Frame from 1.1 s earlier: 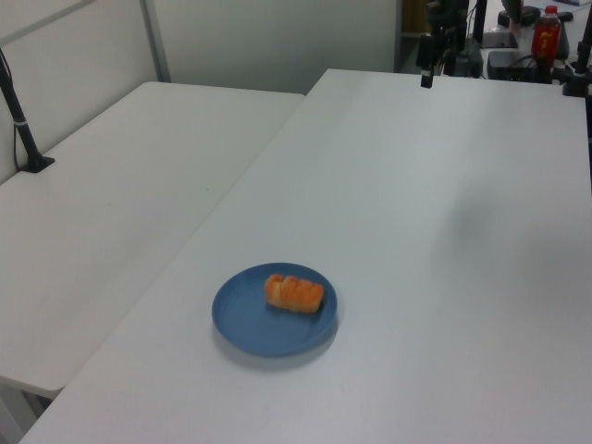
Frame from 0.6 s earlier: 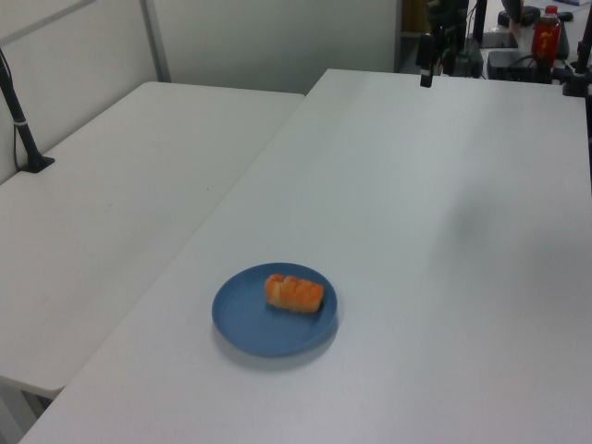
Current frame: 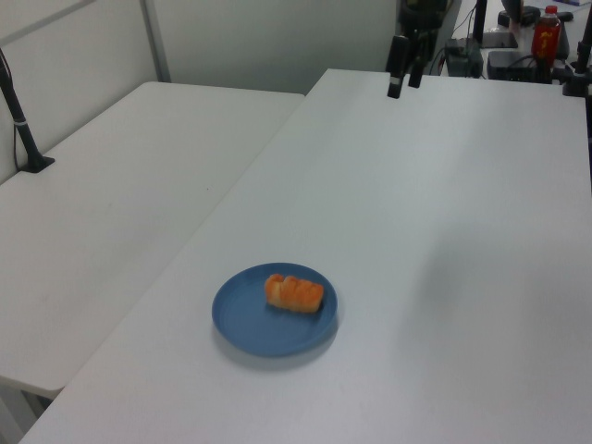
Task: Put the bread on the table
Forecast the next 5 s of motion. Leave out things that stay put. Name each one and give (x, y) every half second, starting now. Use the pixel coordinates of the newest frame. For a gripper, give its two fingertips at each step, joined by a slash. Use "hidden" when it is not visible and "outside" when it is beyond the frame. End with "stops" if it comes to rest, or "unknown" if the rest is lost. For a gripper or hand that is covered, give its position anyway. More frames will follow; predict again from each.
orange-brown bread roll: (294, 293) (294, 293) (294, 293) (294, 293) (295, 294) (294, 295) (291, 278) (290, 216) (352, 127) (425, 78) (487, 78)
gripper: (413, 87)/(395, 97) (331, 158)/(304, 166) (301, 241)/(276, 260) (300, 271)/(277, 294) (297, 281)/(281, 299) (295, 288)/(286, 301) (291, 290)/(288, 294) (286, 213)/(284, 215) (349, 121)/(348, 123) (426, 75)/(425, 76) (488, 76)/(488, 78)

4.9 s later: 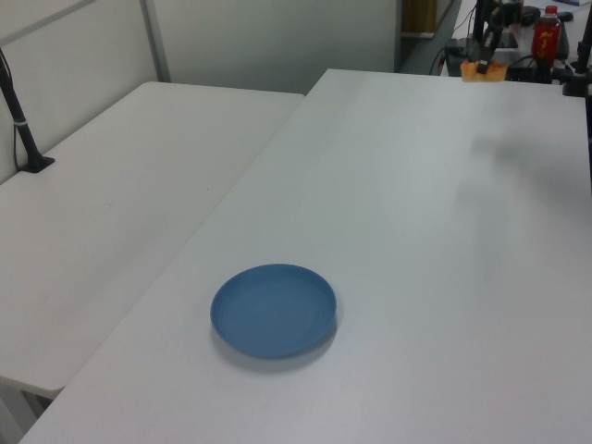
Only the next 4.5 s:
orange-brown bread roll: (484, 71) (501, 105) (508, 108) (499, 113) stops
gripper: (481, 71)/(480, 73) (500, 104)/(499, 106) (508, 105)/(507, 107) (496, 111)/(495, 113) (496, 106)/(492, 116) (499, 98)/(491, 118) (498, 92)/(486, 110) (477, 59)/(460, 70) (463, 51)/(446, 60) (457, 56)/(441, 66)

